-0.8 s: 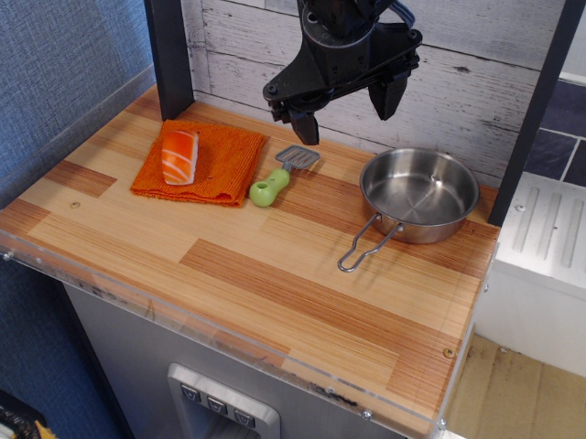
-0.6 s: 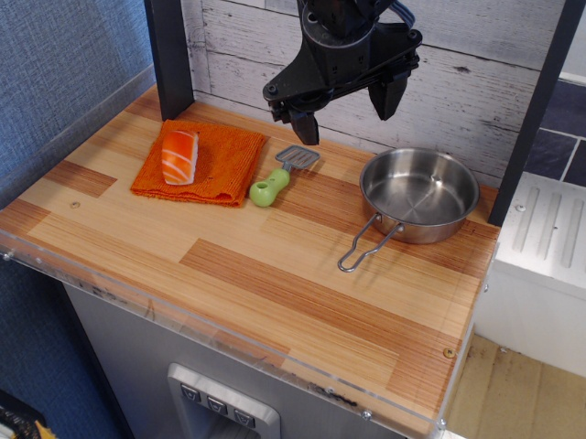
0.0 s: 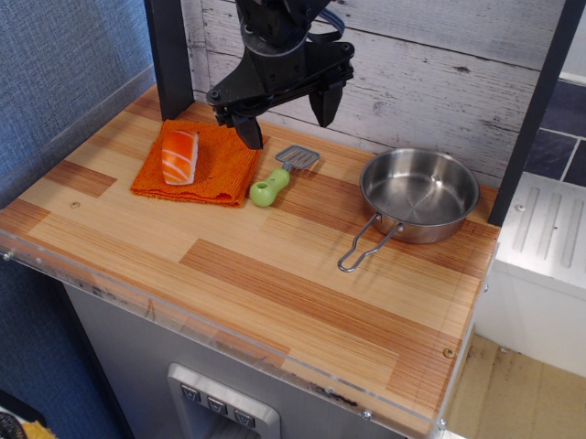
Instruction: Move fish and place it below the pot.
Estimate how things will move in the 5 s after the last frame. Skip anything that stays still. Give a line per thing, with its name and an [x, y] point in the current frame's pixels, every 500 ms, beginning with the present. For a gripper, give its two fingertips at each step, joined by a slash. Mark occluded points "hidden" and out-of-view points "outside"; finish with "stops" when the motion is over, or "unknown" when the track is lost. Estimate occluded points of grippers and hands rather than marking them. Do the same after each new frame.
salmon sushi toy: [180, 157] [180, 157] [180, 157] [180, 157] [180, 157] [181, 157] [181, 158] [185, 136] [206, 123] [261, 165] [328, 214]
folded orange cloth: [201, 163] [201, 163] [201, 163] [201, 163] [201, 163] [201, 163] [201, 164] [205, 165] [206, 171] [202, 177] [202, 177]
black robot gripper: [255, 148]/[325, 126] [206, 148]/[271, 127] [183, 152]/[248, 135] [160, 155]/[225, 143] [137, 159]/[202, 151] [153, 181]/[205, 173] [163, 188]/[204, 182] [166, 166]/[210, 158] [185, 153]/[232, 145] [236, 195]/[287, 190] [299, 243]/[354, 245]

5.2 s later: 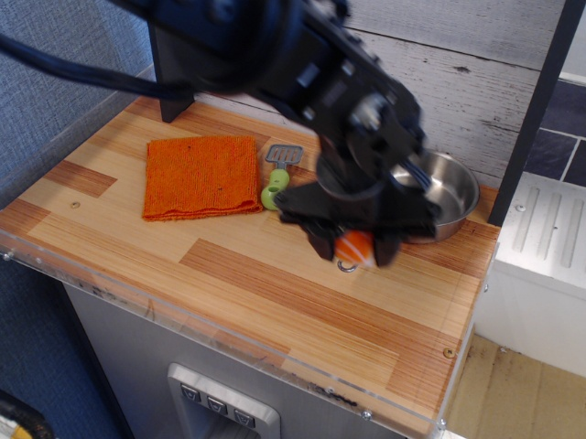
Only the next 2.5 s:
salmon sushi toy: [357, 233] [382, 276] [386, 297] stops
black robot gripper: [327, 259]/[383, 265] [352, 300]/[406, 312] [349, 316]/[412, 333] [340, 300]/[416, 321] [337, 275]/[418, 295] [335, 250]/[419, 270]

